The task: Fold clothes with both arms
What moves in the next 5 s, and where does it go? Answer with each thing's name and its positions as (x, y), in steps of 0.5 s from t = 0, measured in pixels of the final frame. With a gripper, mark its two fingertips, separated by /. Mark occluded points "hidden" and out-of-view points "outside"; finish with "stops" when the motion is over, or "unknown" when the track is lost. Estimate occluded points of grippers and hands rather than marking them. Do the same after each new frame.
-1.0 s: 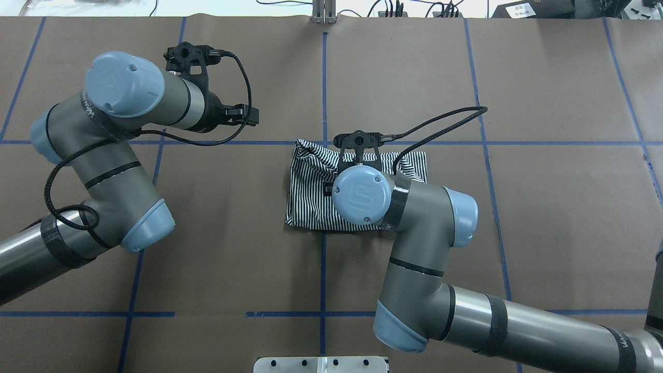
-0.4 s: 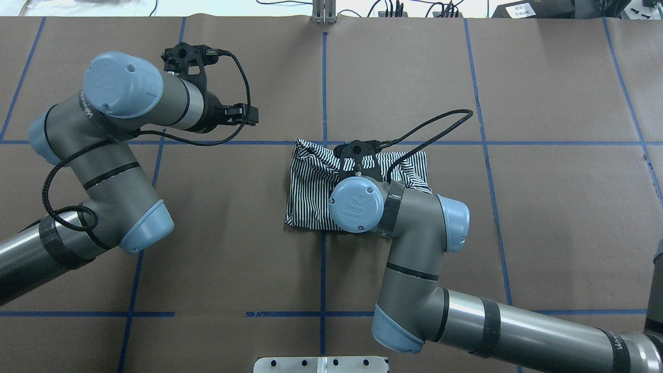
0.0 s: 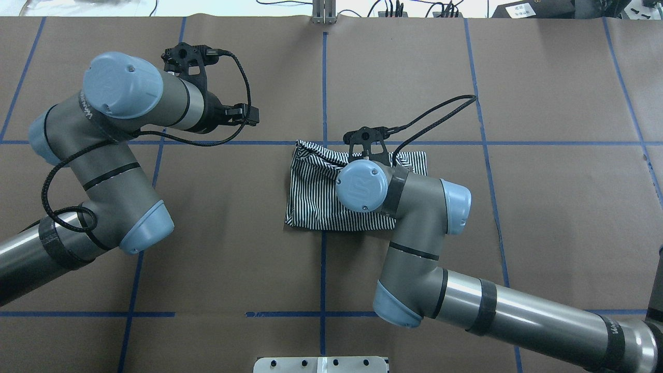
robot's left gripper: (215, 123)/(253, 121) (215, 124)/(254, 122) (217, 126)/(255, 124) (237, 134)/(274, 131) (272, 130)/(308, 126) (284, 138)/(319, 135) (263, 136)/(298, 136) (237, 109)/(272, 111) (207, 102)/(244, 106) (140, 91)/(180, 104) (7, 77)/(48, 98)
robot's right gripper: (361, 178)/(397, 173) (370, 131)/(406, 126) (377, 102)/(414, 97) (381, 90)/(420, 86) (397, 88)/(436, 83) (400, 89)/(439, 85) (402, 90)/(441, 85) (403, 91)/(442, 87) (410, 92)/(449, 87) (493, 77)/(533, 66) (622, 110)/(658, 94)

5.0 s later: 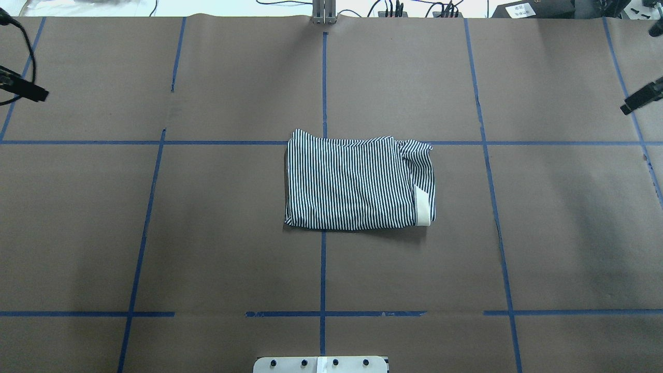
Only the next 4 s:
robot's left gripper: (3, 78)/(45, 98) outside outside outside outside stops
robot's right gripper: (625, 112)/(661, 96) outside outside outside outside stops

